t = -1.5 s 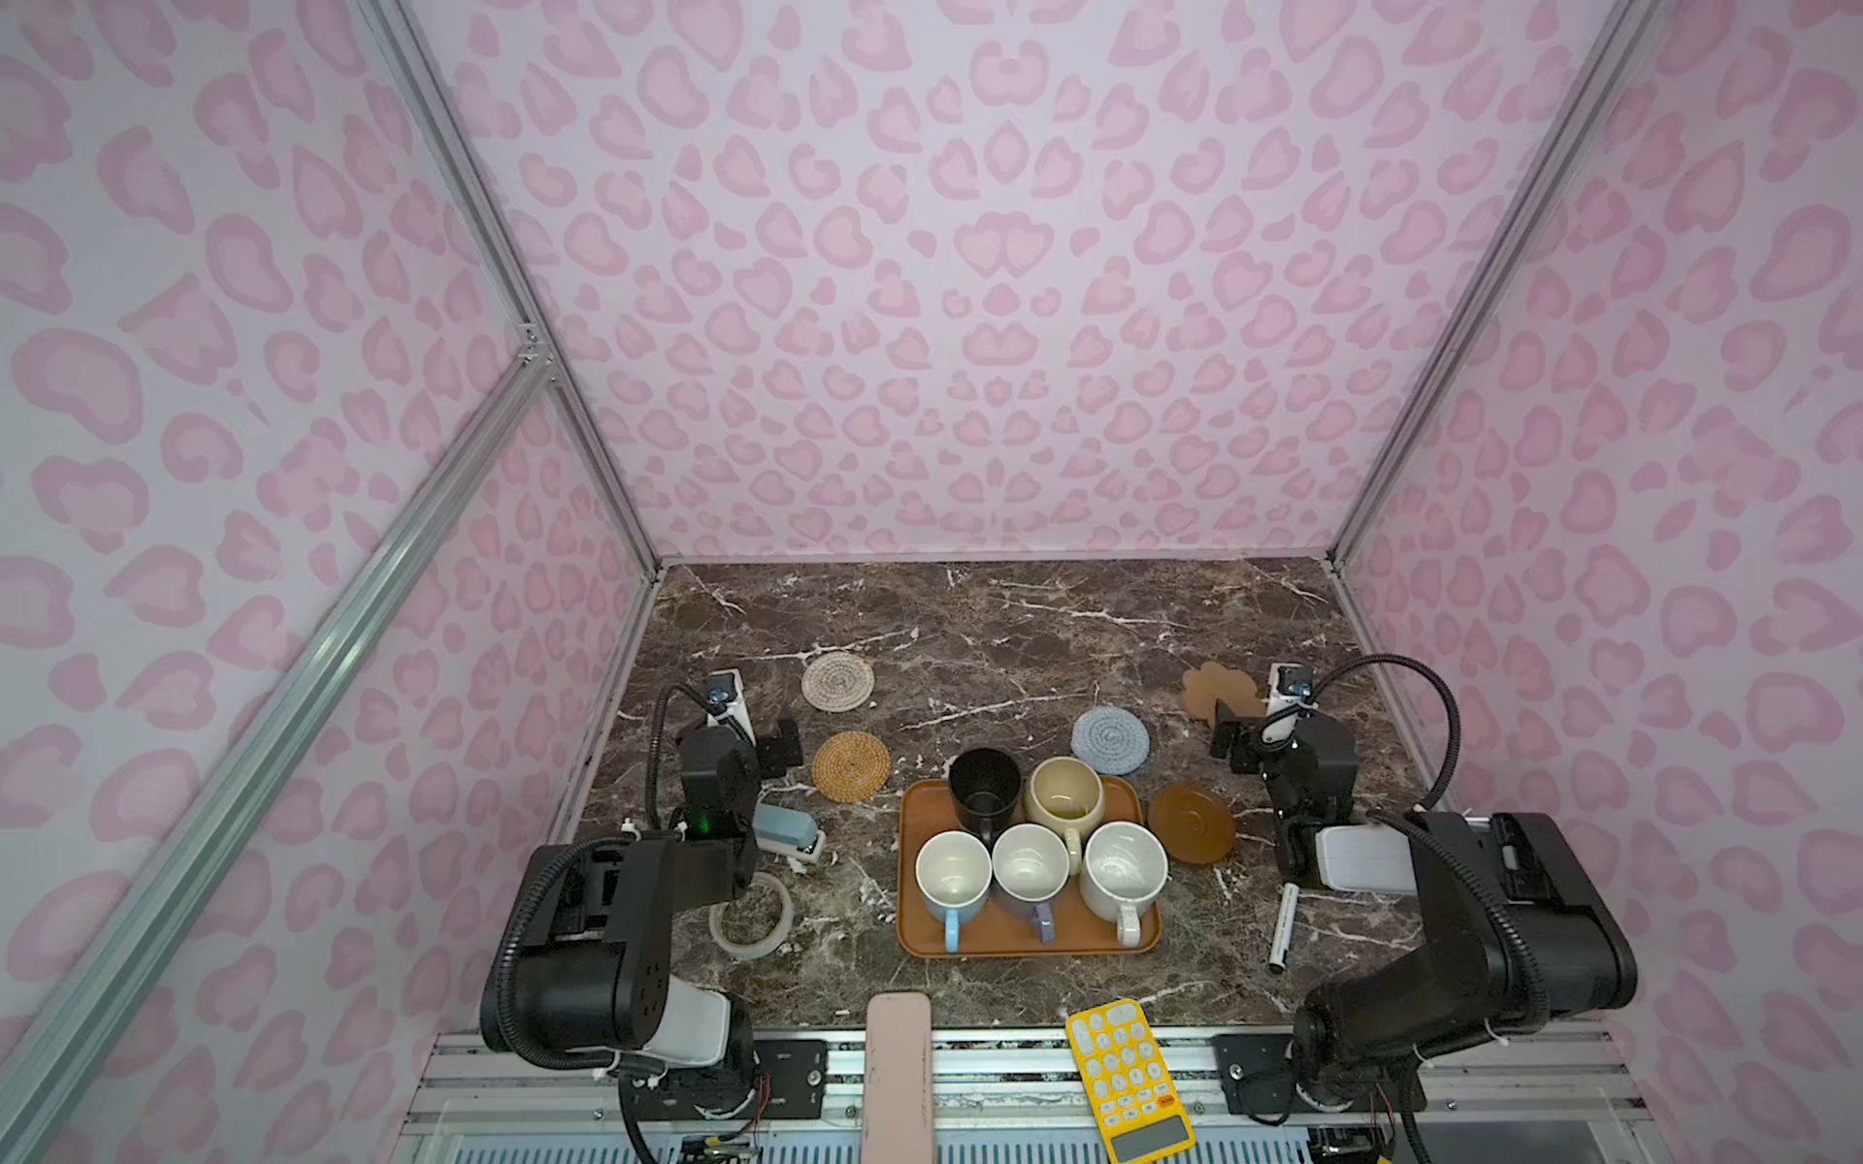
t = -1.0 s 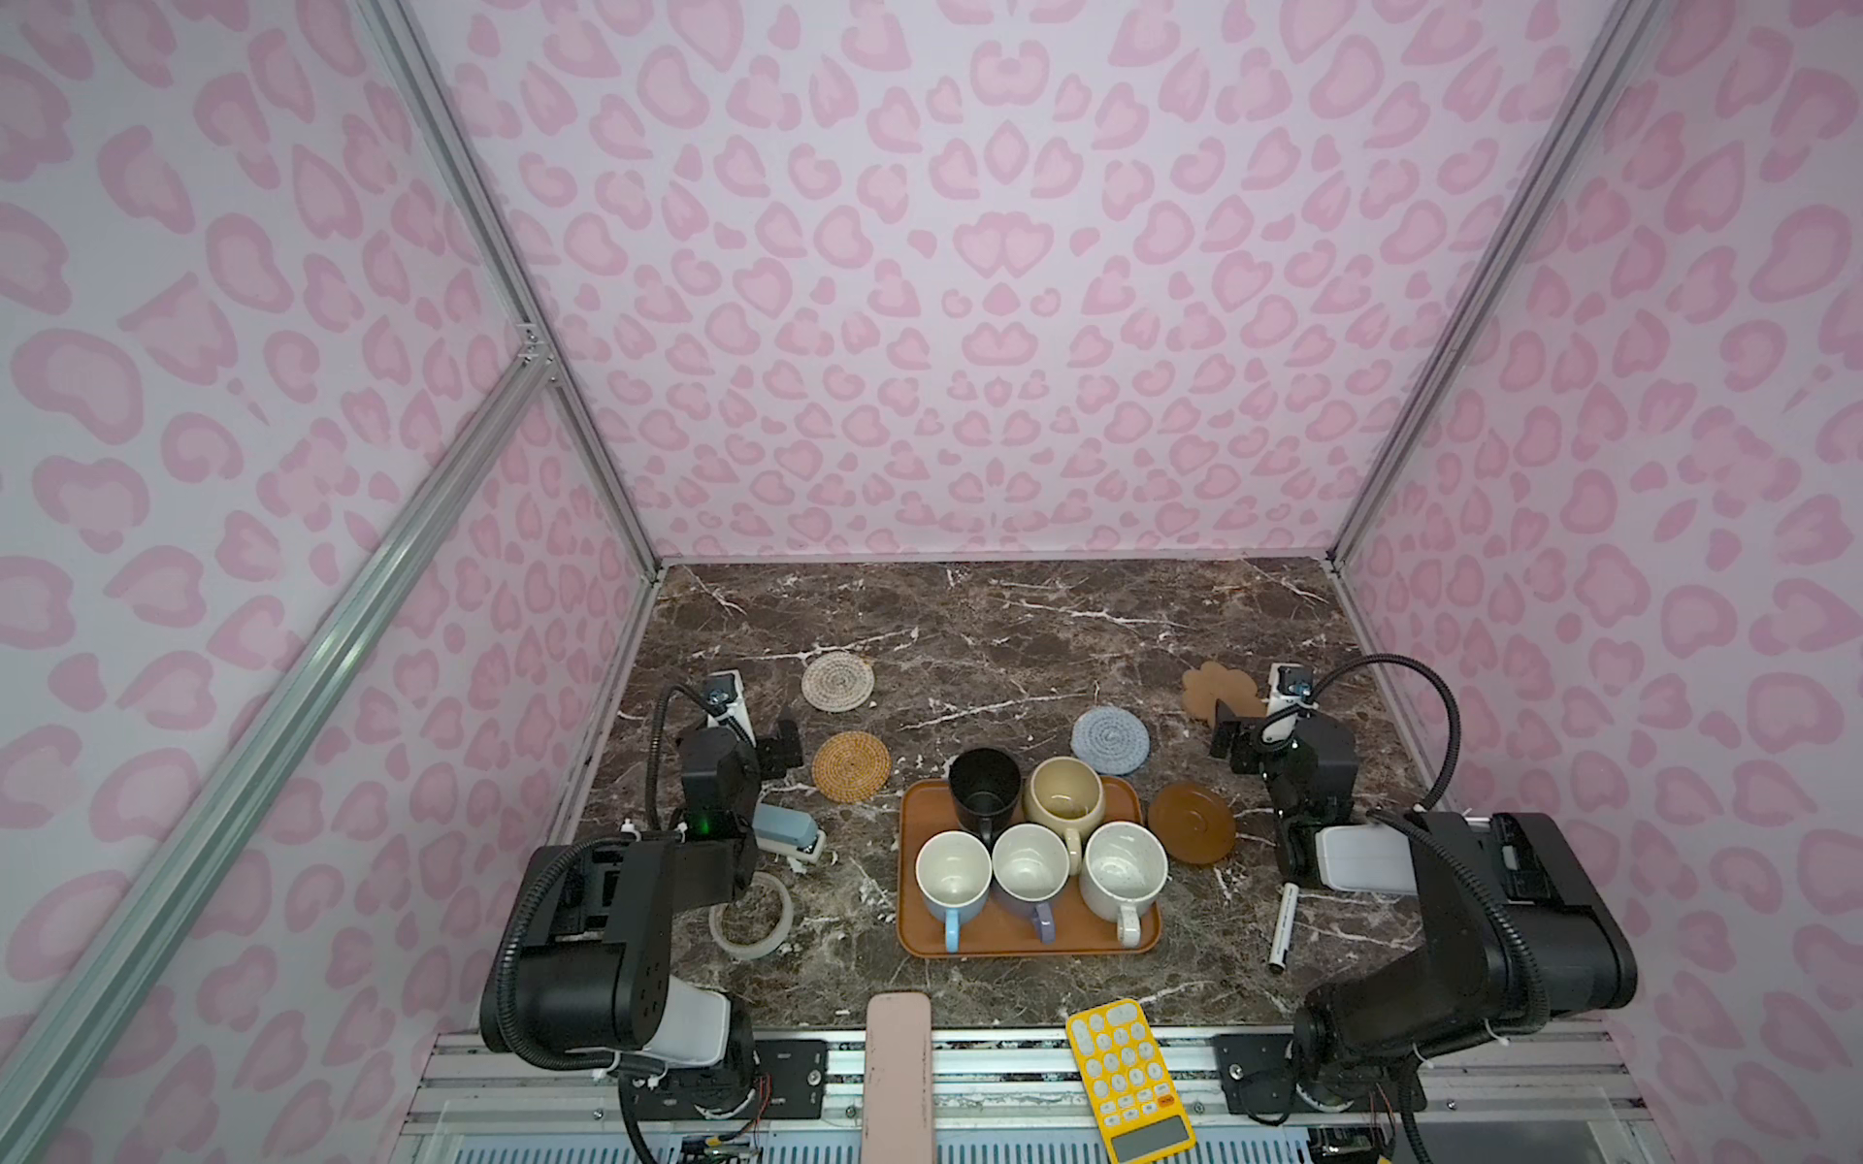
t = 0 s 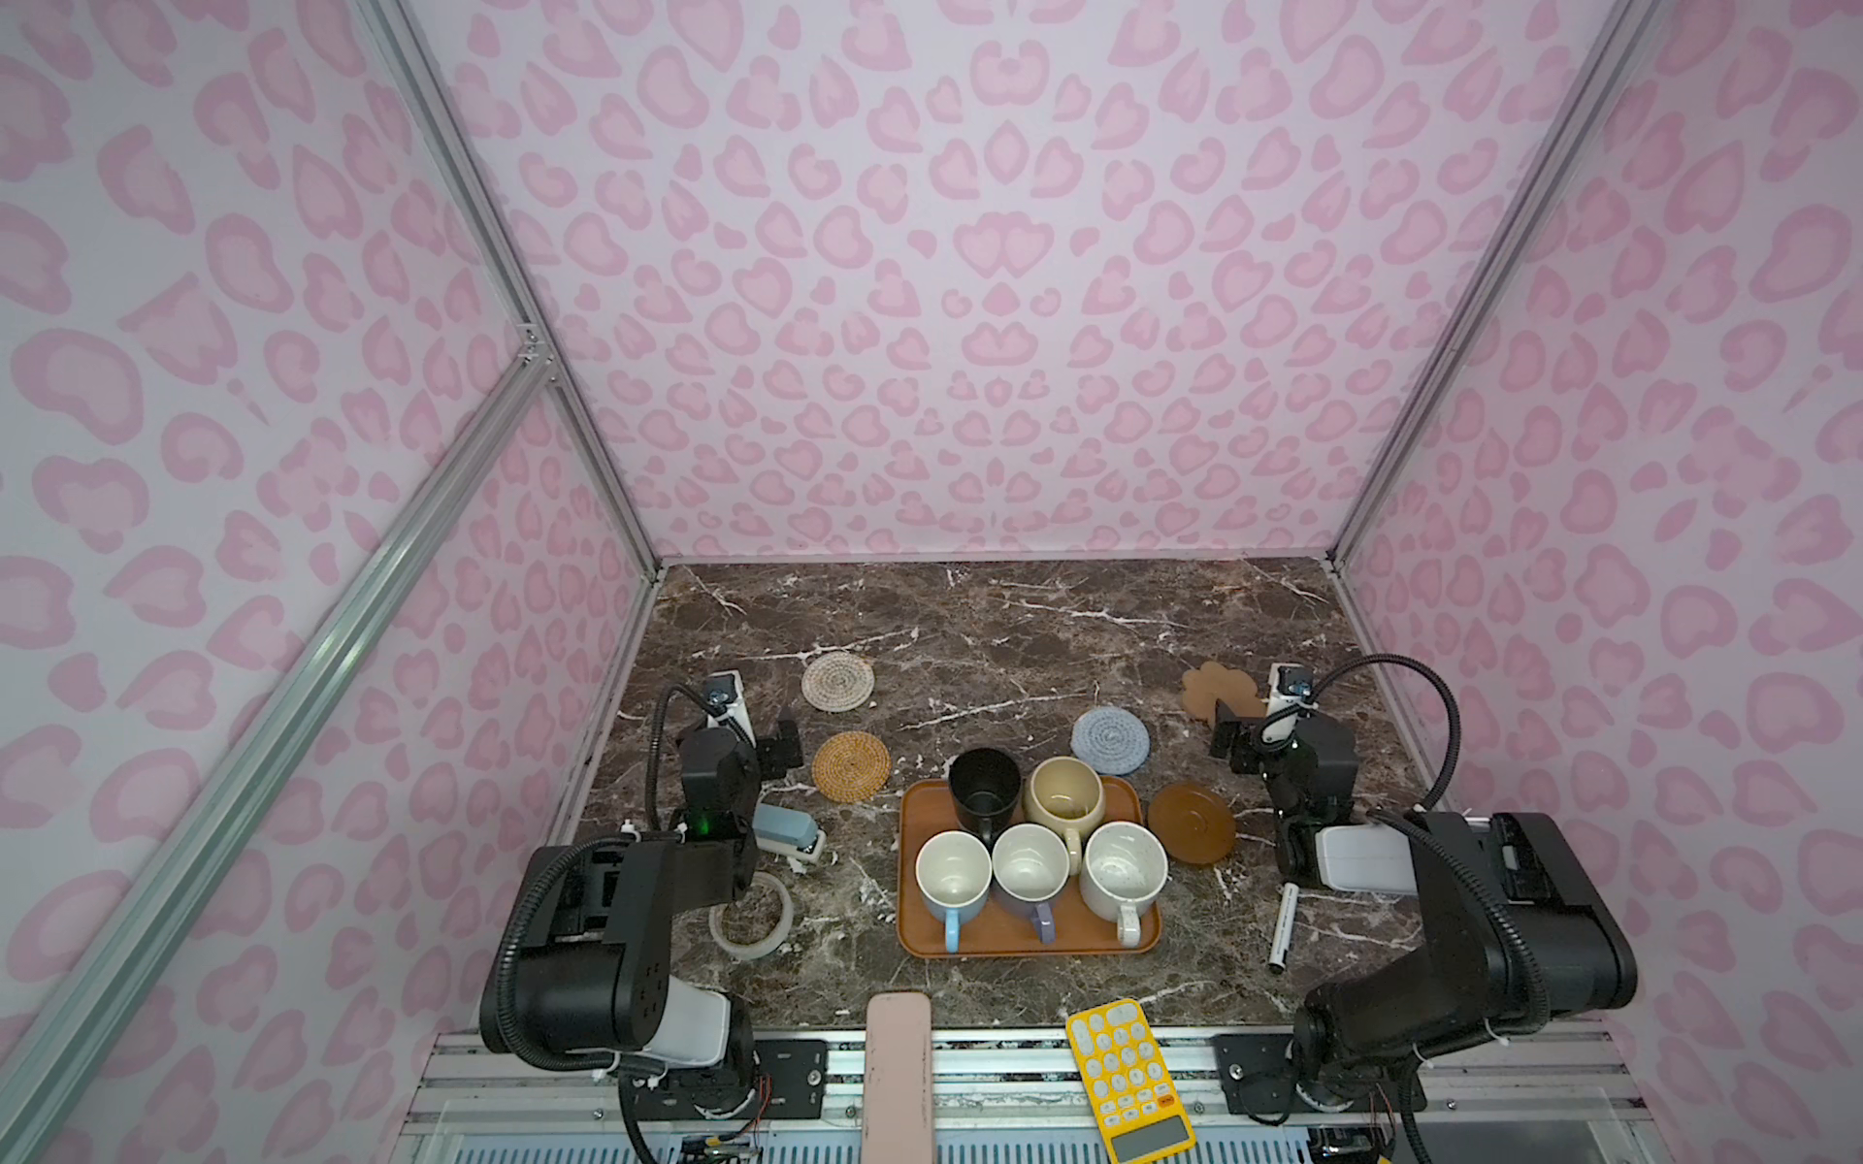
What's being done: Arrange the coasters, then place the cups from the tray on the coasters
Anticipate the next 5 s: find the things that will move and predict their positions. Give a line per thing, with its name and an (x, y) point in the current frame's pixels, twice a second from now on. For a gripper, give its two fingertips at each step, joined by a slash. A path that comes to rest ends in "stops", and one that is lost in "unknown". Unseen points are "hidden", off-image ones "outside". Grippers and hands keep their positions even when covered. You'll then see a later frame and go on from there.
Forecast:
robot's left gripper: (716, 716)/(787, 709) (692, 666)/(768, 655) (719, 630)/(783, 605) (784, 656)/(849, 626) (795, 676)/(849, 653) (805, 684)/(850, 667) (808, 693)/(848, 679) (823, 702)/(861, 686) (825, 691)/(865, 673) (802, 665)/(849, 644) (826, 750)/(871, 733)
robot's right gripper: (1220, 704)/(1293, 708) (1244, 658)/(1321, 667) (1192, 636)/(1262, 642) (1047, 668)/(1113, 649) (972, 693)/(1034, 665) (958, 706)/(1015, 679) (957, 709)/(1013, 682) (965, 718)/(1021, 691) (968, 712)/(1024, 685) (978, 697)/(1040, 667) (1003, 718)/(1064, 685)

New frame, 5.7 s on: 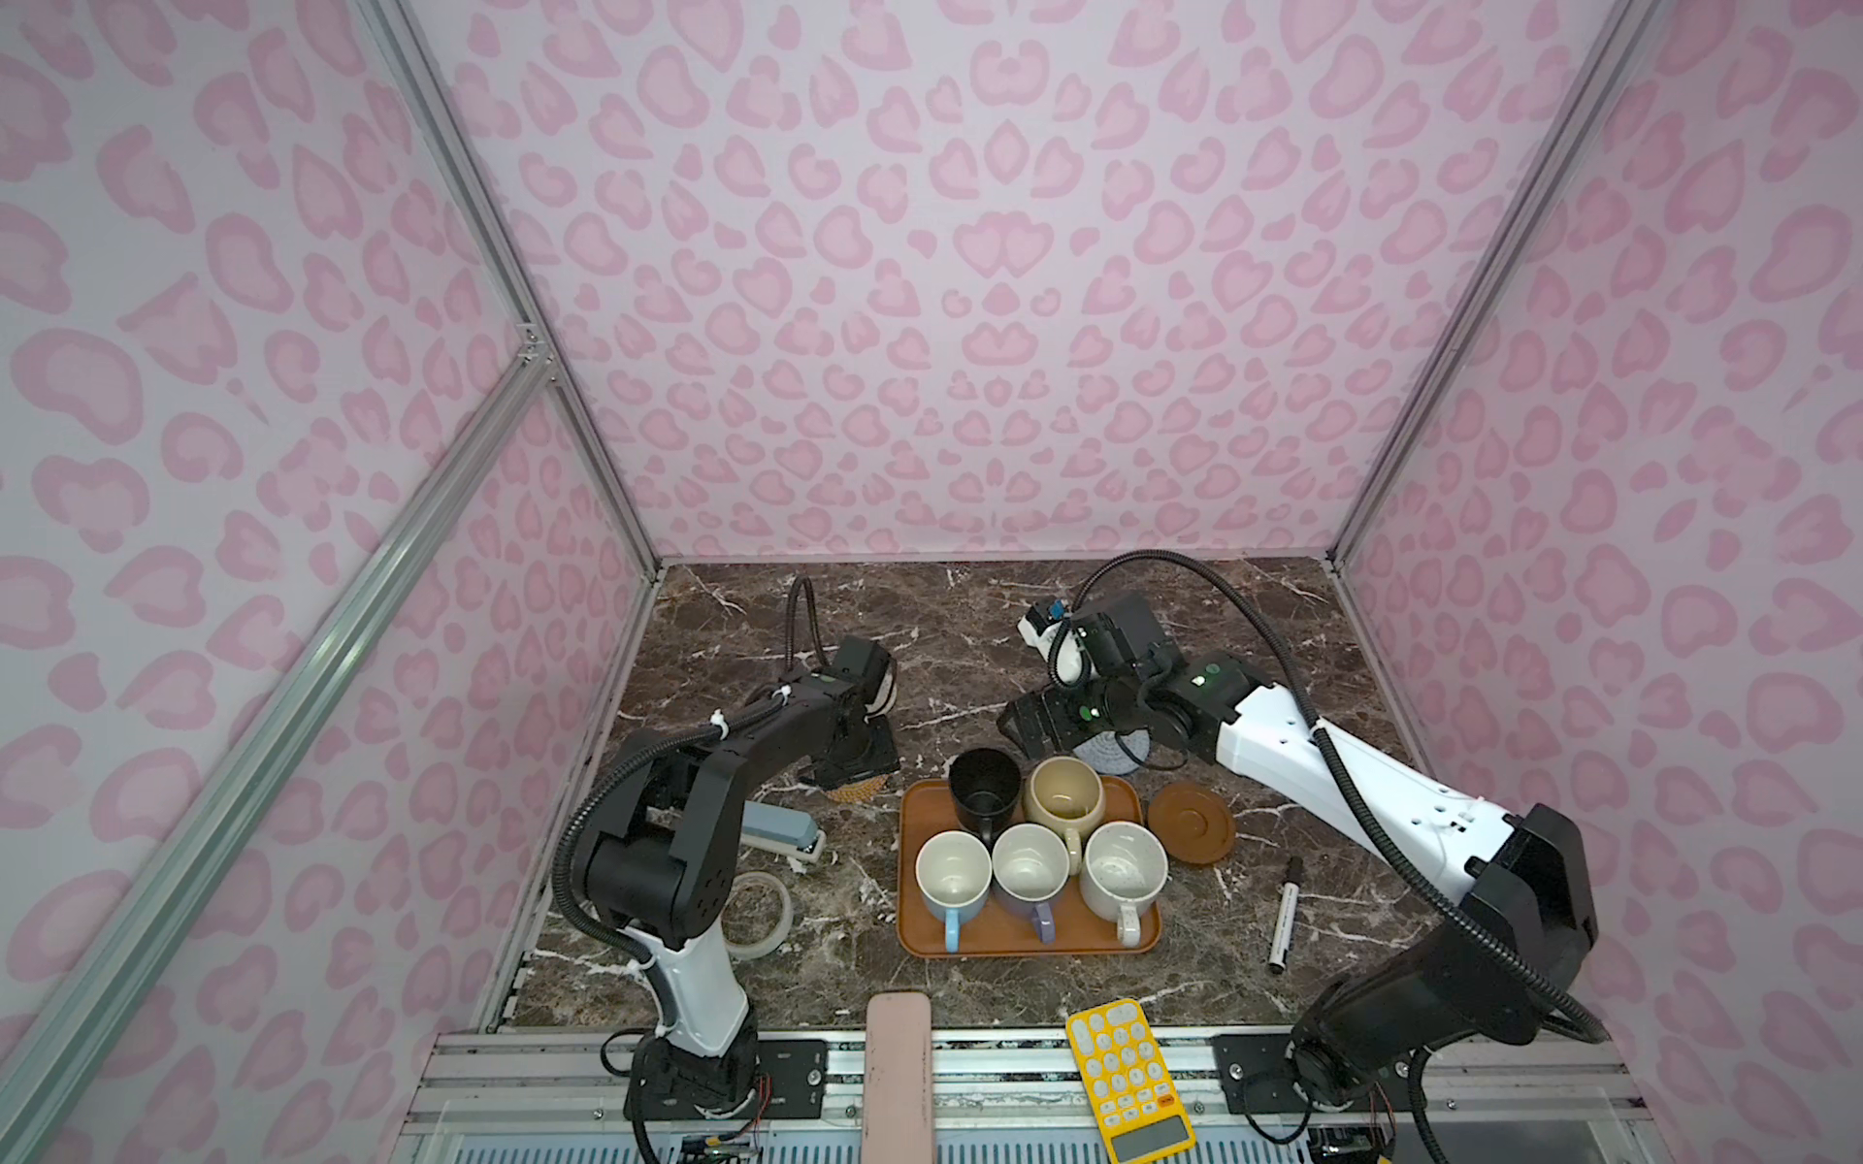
round tan coaster: (850, 765) (879, 758) (913, 736) (933, 716) (949, 698) (949, 693) stops
robot's left gripper: (849, 777)/(888, 766) (877, 771)/(914, 764) (919, 749)/(953, 740) (948, 723)/(980, 714) (949, 706)/(981, 696) (945, 700)/(976, 689) (937, 696)/(974, 683) (932, 658)/(983, 639) (912, 690)/(974, 666) (893, 672)/(955, 645) (884, 662)/(950, 642)
robot's right gripper: (1000, 725)/(1061, 694) (1012, 730)/(1072, 700) (1039, 722)/(1098, 701) (1045, 719)/(1104, 701) (1052, 719)/(1112, 704) (1050, 718)/(1110, 704) (1049, 718)/(1111, 704) (1055, 712)/(1119, 698) (1085, 708)/(1151, 697) (1128, 705)/(1190, 702) (1115, 742)/(1166, 735)

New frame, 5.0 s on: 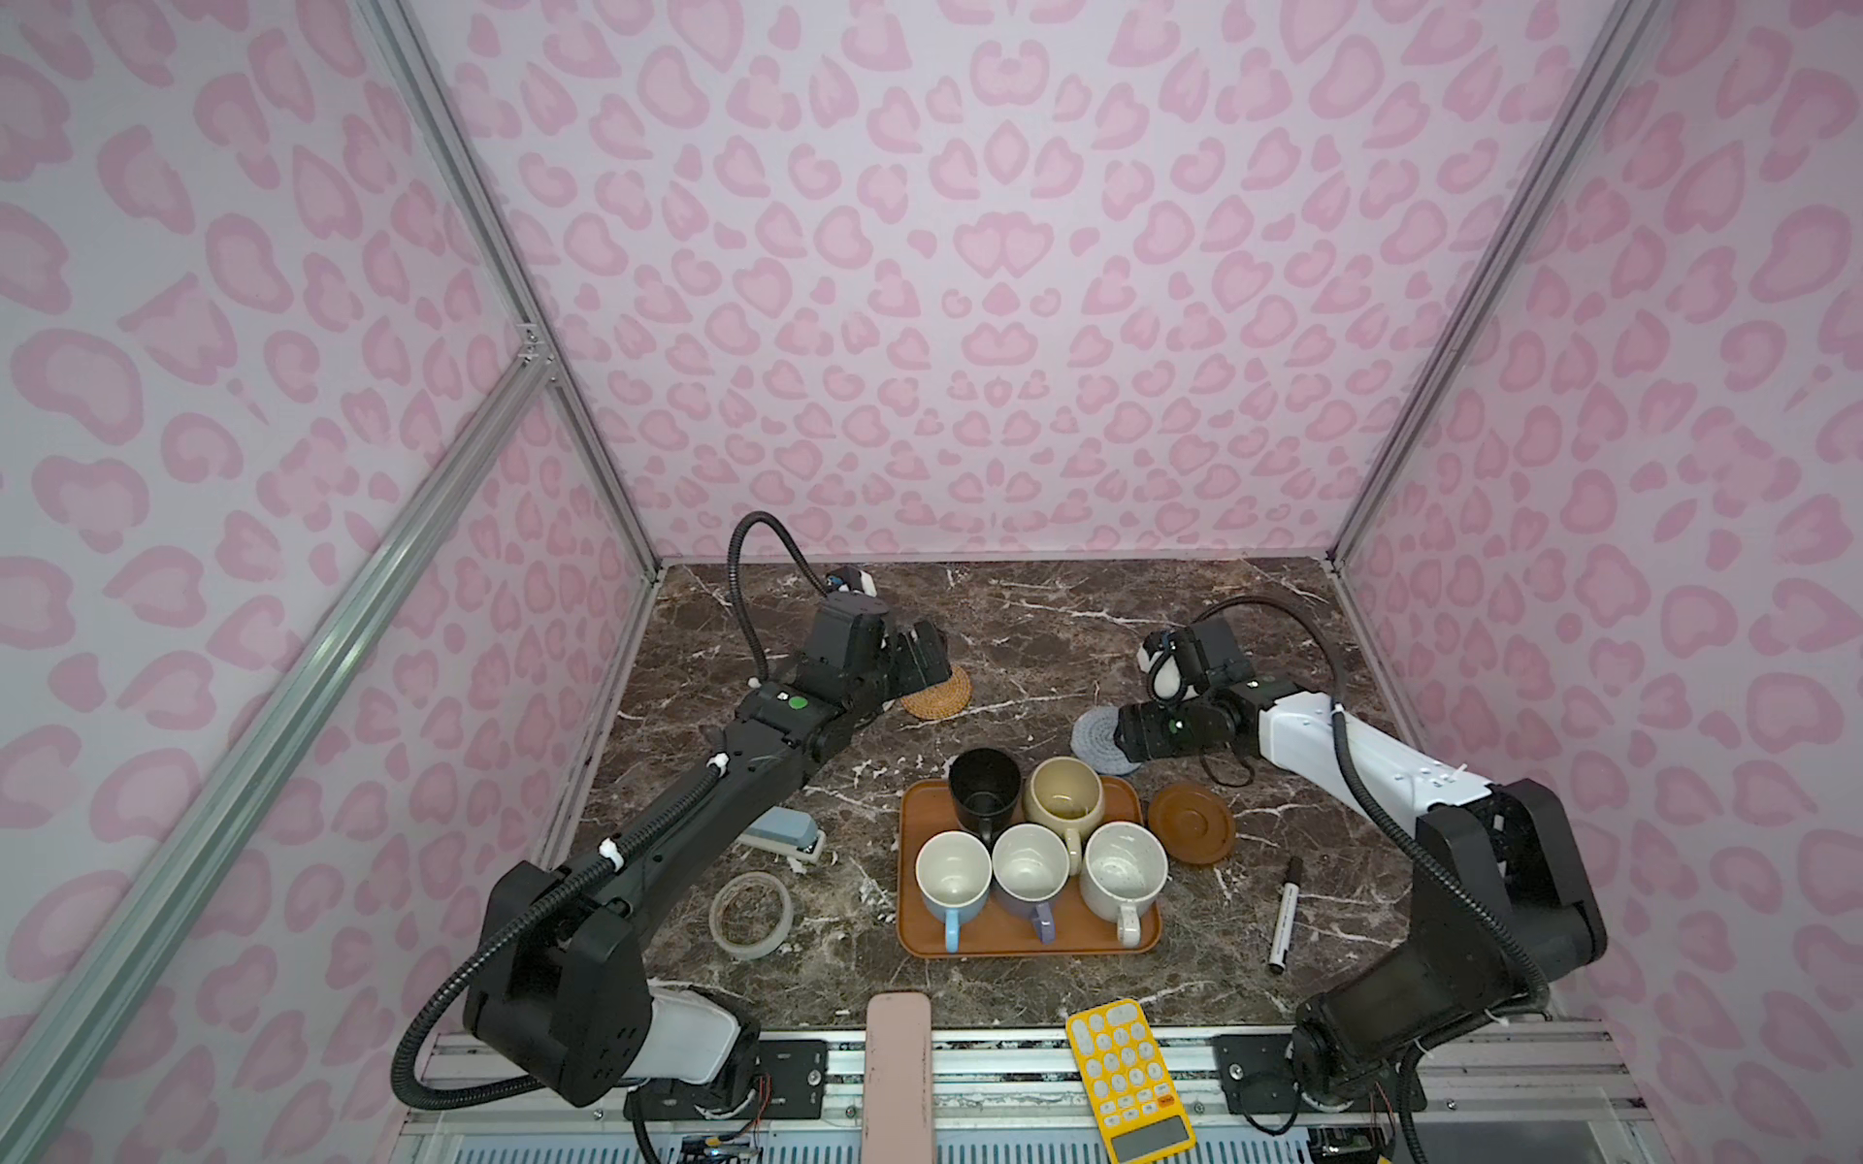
blue-grey round coaster: (1109, 739) (1109, 739) (1101, 734) (1062, 701) (1045, 695) (1029, 691) stops
robot's left gripper: (880, 660)/(946, 639) (919, 689)/(986, 673) (926, 703)/(991, 684) (928, 699)/(994, 680) (924, 706)/(989, 685) (924, 707)/(989, 686) (924, 707)/(989, 686) (924, 707)/(989, 686) (932, 685)/(998, 667) (957, 672)/(1026, 664) (1025, 686)/(1095, 684)
robot's right gripper: (1116, 740)/(1168, 734) (1093, 748)/(1128, 741) (1091, 747)/(1117, 741) (1053, 712)/(1077, 707) (1016, 701)/(1039, 695) (1014, 702)/(1037, 695) (1010, 702)/(1033, 696) (1006, 703)/(1030, 697) (1013, 669)/(1059, 657) (1097, 687)/(1169, 675) (1170, 738)/(1238, 745)

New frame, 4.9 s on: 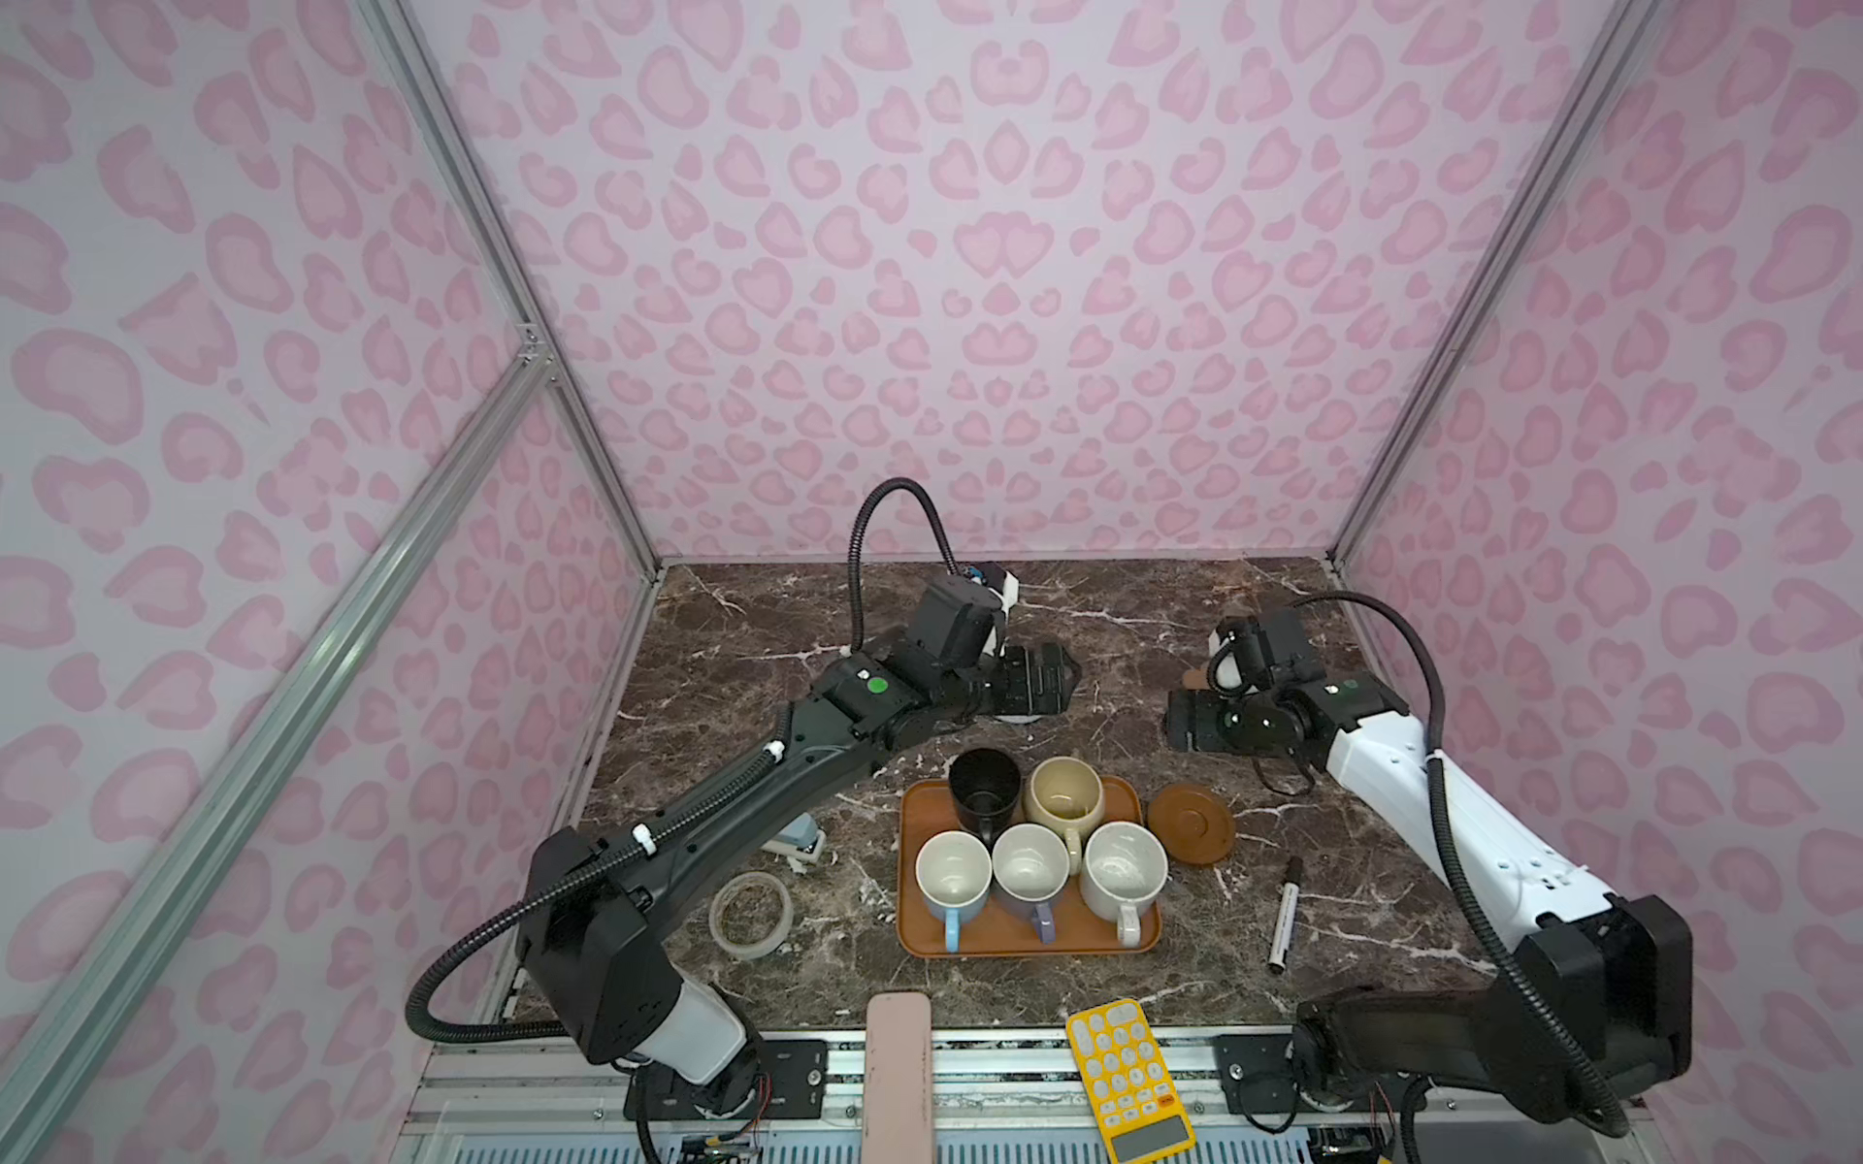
dark brown round coaster: (1191, 824) (1191, 824) (1191, 824) (1191, 826) (1188, 821) (1175, 789) (1156, 748) (1127, 712) (1113, 701) stops
robot's left gripper: (1011, 677)/(1082, 675) (1069, 725)/(1144, 720) (1079, 733)/(1154, 727) (1075, 735)/(1151, 729) (1067, 730)/(1143, 724) (1052, 727)/(1128, 720) (1022, 699)/(1093, 684) stops
robot's right gripper: (1164, 727)/(1236, 732) (1175, 812)/(1215, 819) (1155, 830)/(1195, 835) (1151, 833)/(1190, 835) (1150, 810)/(1188, 816) (1138, 775)/(1175, 781) (1118, 735)/(1154, 740) (1081, 704)/(1116, 706) (1067, 694)/(1101, 695) (1063, 694)/(1093, 694) (1058, 696)/(1086, 697)

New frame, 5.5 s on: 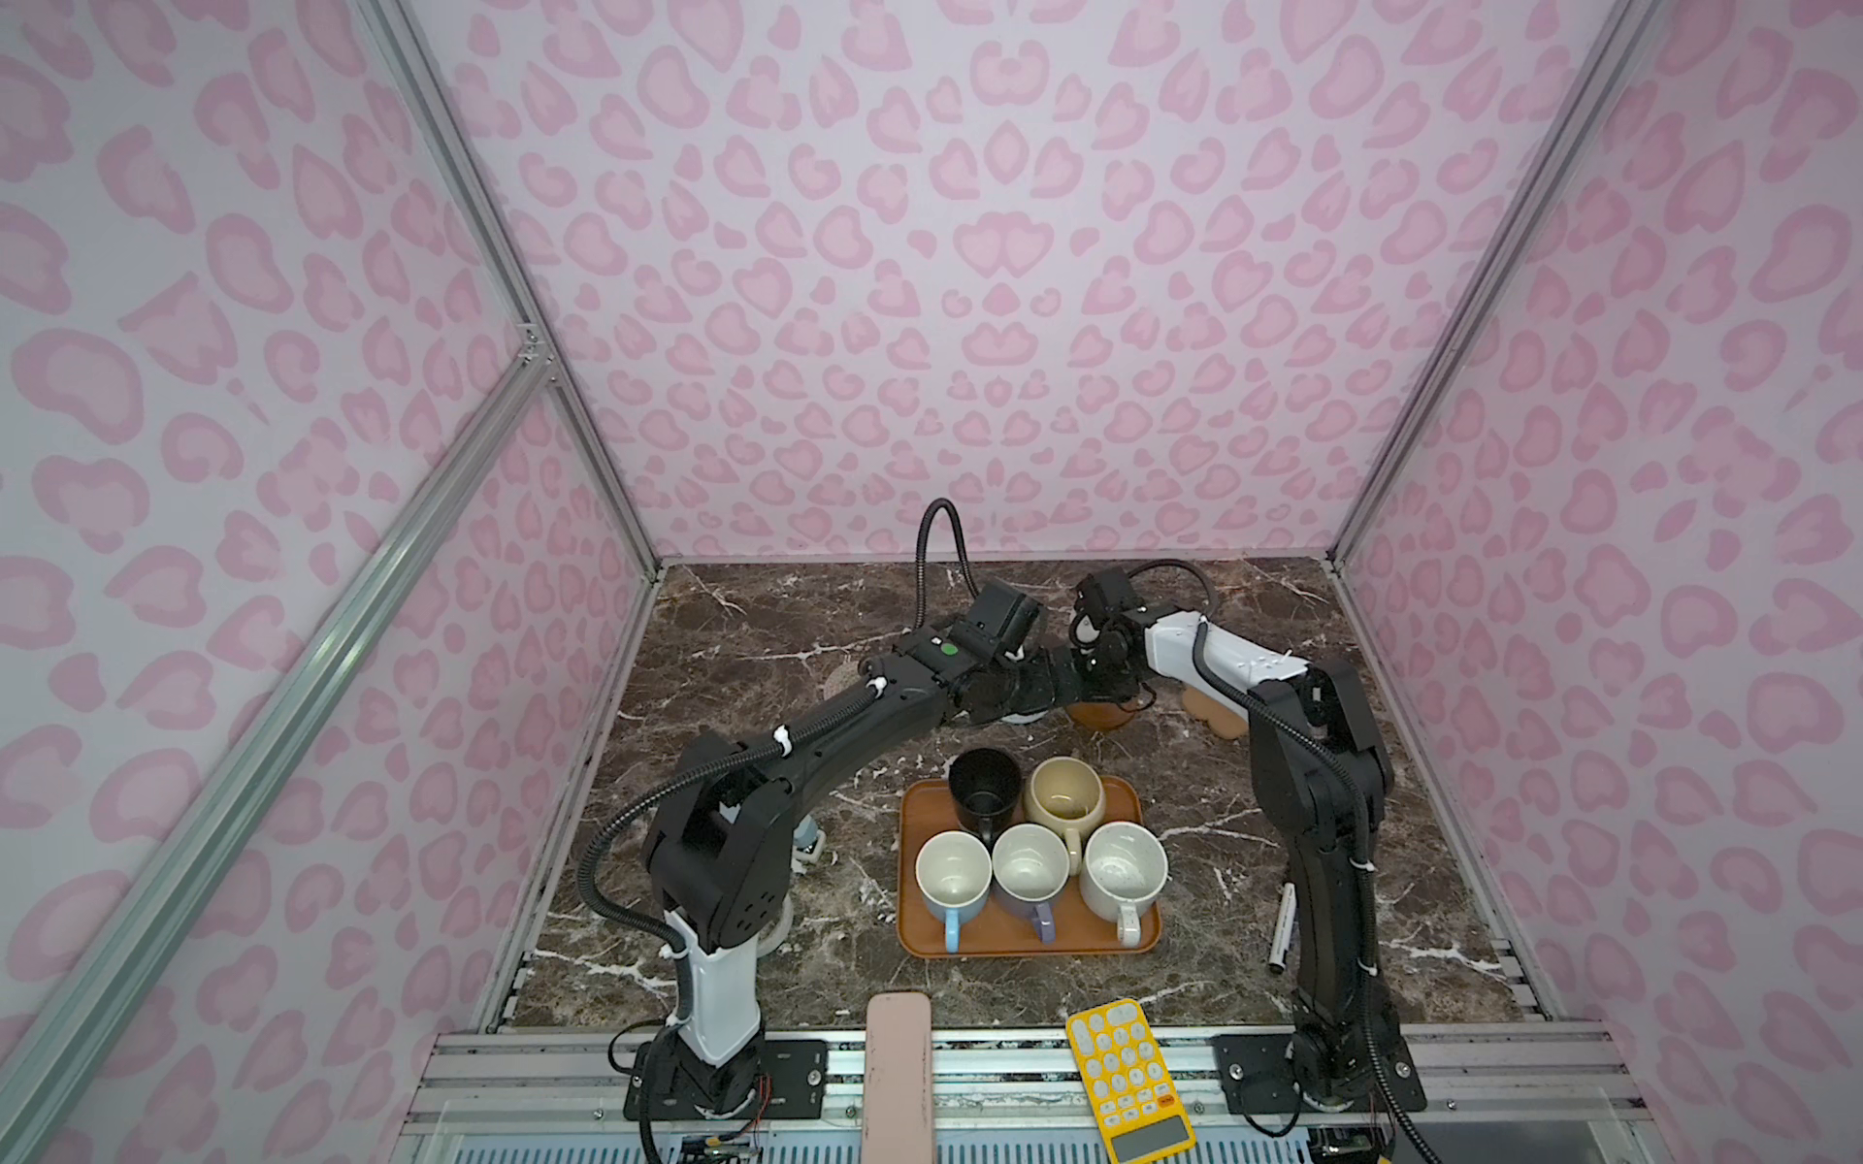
paw-shaped cork coaster: (1223, 698) (1223, 698) (1223, 698) (1223, 698) (1223, 698) (1216, 698) (1209, 698) (1201, 696) (1191, 693) stops
robot's left gripper: (1014, 704)/(1080, 685) (1016, 688)/(1084, 668) (1062, 676)/(1131, 660) (1081, 680)/(1151, 667) (1081, 684)/(1150, 671) (1080, 682)/(1149, 669) (1081, 675)/(1152, 661) (1077, 681)/(1148, 668) stops
robot's right gripper: (1057, 693)/(1088, 693) (1088, 664)/(1131, 668) (1198, 667)/(1255, 685) (1230, 681)/(1280, 698) (1225, 698)/(1266, 716) (1204, 711)/(1241, 727) (1215, 696)/(1252, 710) (1205, 702)/(1239, 712) (1195, 703)/(1224, 710) stops

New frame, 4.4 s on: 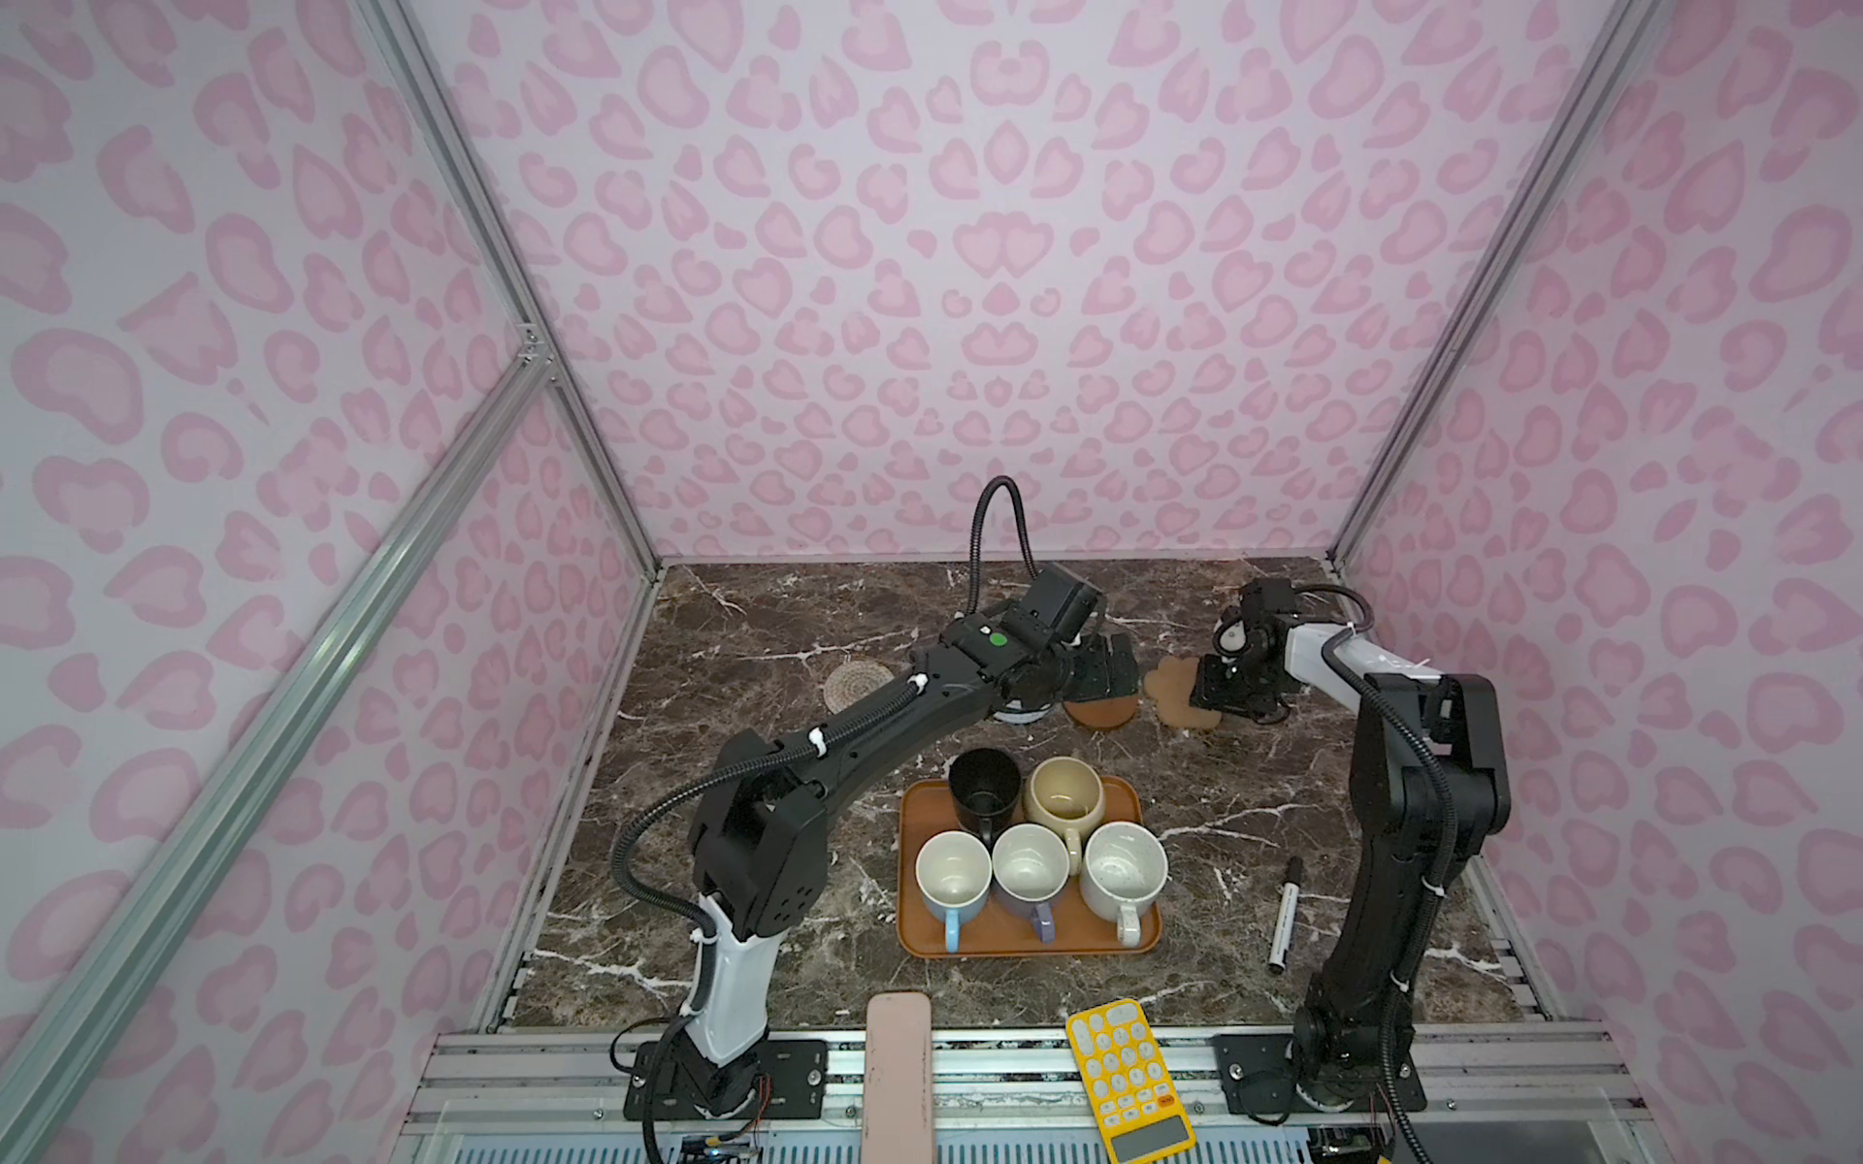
robot's left gripper: (1068, 685)/(1138, 673) (1066, 684)/(1137, 671) (1057, 679)/(1129, 665) (980, 668)/(1054, 651) (913, 705)/(984, 686) (932, 778)/(1003, 772) (958, 823)/(1016, 825) (958, 818)/(1003, 821) (963, 819)/(998, 822) stops
robot's right gripper: (1188, 705)/(1217, 712) (1185, 706)/(1213, 712) (1191, 714)/(1223, 721) (1167, 686)/(1239, 690) (1157, 682)/(1220, 684) (1089, 763)/(1147, 751) (1081, 788)/(1143, 777) (1081, 796)/(1142, 784) (1079, 801)/(1140, 790) stops

